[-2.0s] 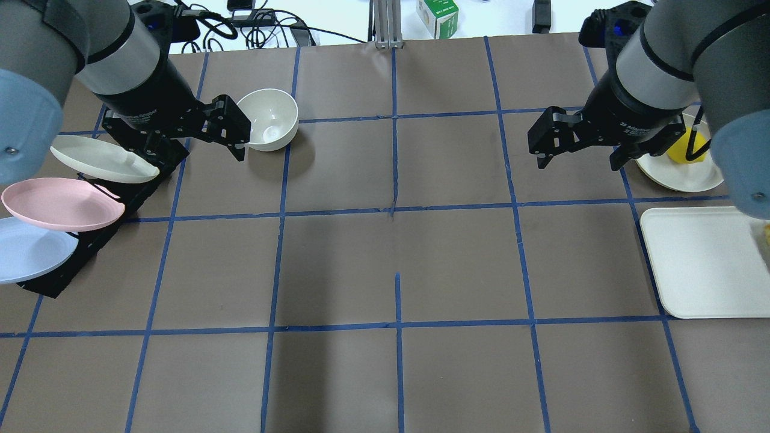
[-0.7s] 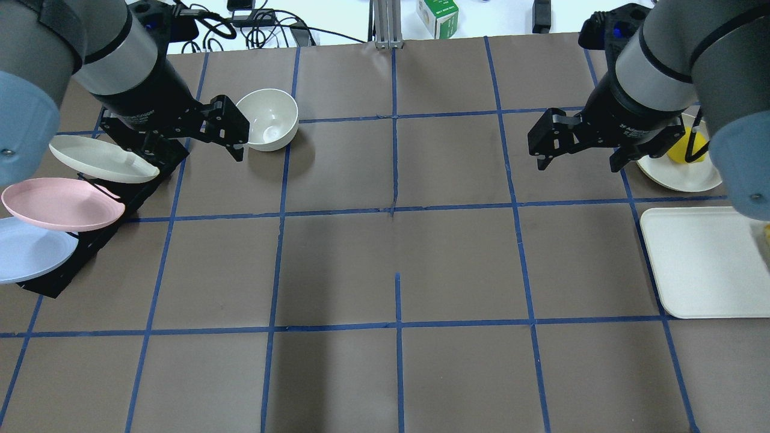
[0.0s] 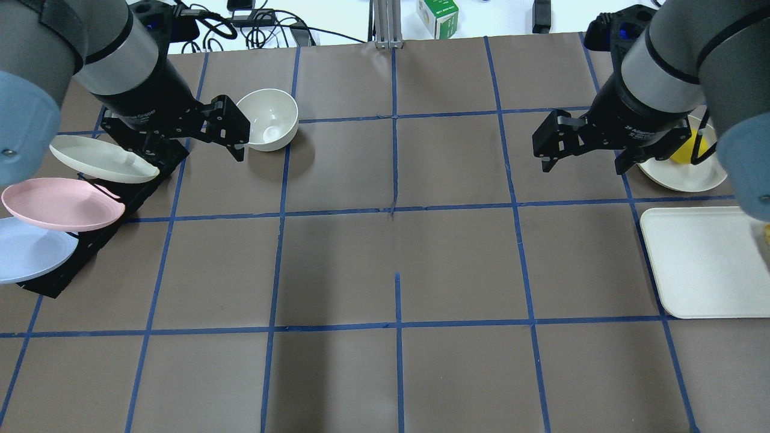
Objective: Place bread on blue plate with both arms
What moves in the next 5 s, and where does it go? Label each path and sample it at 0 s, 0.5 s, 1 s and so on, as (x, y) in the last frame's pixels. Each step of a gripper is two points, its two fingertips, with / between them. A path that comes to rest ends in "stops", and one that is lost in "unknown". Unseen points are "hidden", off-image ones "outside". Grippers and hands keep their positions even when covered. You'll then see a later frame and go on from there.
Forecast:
robot's left gripper: (179, 165)/(241, 160) (164, 163)/(226, 156) (100, 169)/(164, 166) (1, 212)/(66, 201) outside outside outside outside outside outside outside
robot's right gripper: (547, 166)/(615, 168) (549, 172)/(616, 174) (570, 167)/(637, 171) (660, 160)/(727, 162) (746, 182)/outside outside outside outside outside outside outside

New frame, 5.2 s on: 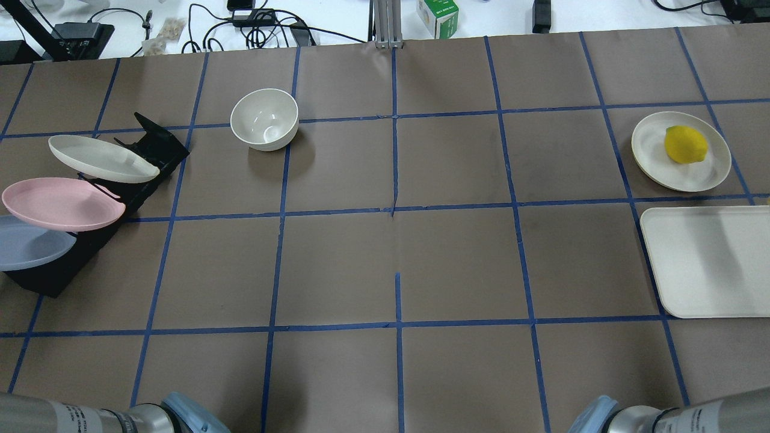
blue plate: (17, 242) (18, 246) (19, 249) (19, 250) (19, 250) (19, 250) (13, 250) (4, 242) (0, 235) hidden (58, 160)
ridged golden bread: hidden hidden (679, 183) (631, 182) (579, 184) (546, 188) (520, 194) (506, 199) (497, 200) stops
robot's right gripper: outside (758, 195)/(764, 194) (693, 186)/(698, 185) (630, 183)/(636, 182) (580, 183)/(585, 183) (543, 184)/(549, 184) (519, 190)/(525, 190) (506, 193)/(512, 194) (496, 193)/(501, 194) stops

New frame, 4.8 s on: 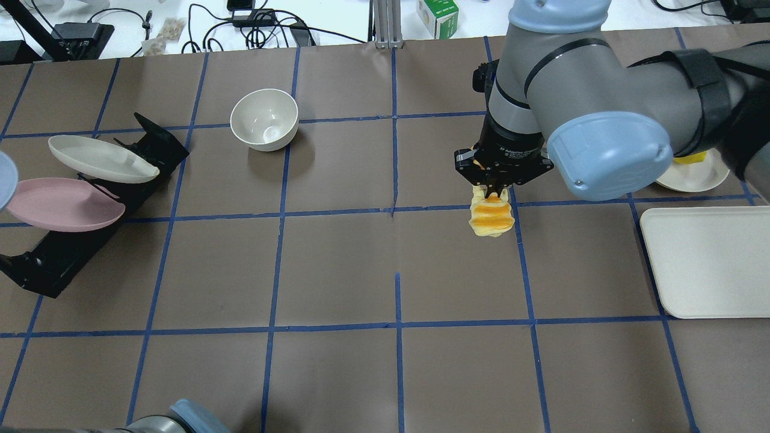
blue plate: (0, 180) (118, 139) (259, 138) (333, 162) (392, 199) (395, 209) stops
ridged golden bread: (491, 200) (493, 200) (495, 202) (496, 204) (494, 203) (488, 199) (480, 193) (443, 193) (407, 202) (395, 215) (390, 221)
robot's left gripper: outside (56, 161)/(56, 161) (210, 164)/(210, 164) (298, 191)/(298, 191) (351, 222)/(351, 222) (355, 230)/(355, 230) (336, 220)/(359, 206) (309, 173)/(349, 146) (254, 148)/(308, 119) (217, 151)/(275, 123) (195, 141)/(257, 123)
robot's right gripper: (489, 195)/(495, 195) (491, 195)/(497, 195) (493, 198)/(499, 198) (494, 199)/(499, 199) (493, 199)/(498, 199) (488, 196)/(494, 196) (481, 191)/(486, 191) (449, 182)/(453, 182) (400, 199)/(404, 200) (395, 214)/(399, 215) (390, 224)/(394, 225)

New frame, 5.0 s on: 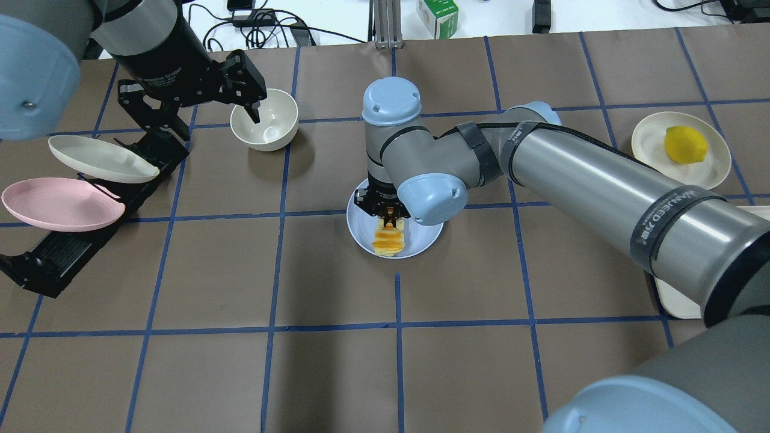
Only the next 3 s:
robot's right gripper: (390, 225)/(394, 225) (376, 224)/(408, 226) (377, 194)/(422, 199) (434, 158)/(487, 168) (510, 163)/(576, 172) (546, 176)/(615, 183) (550, 184)/(618, 193)

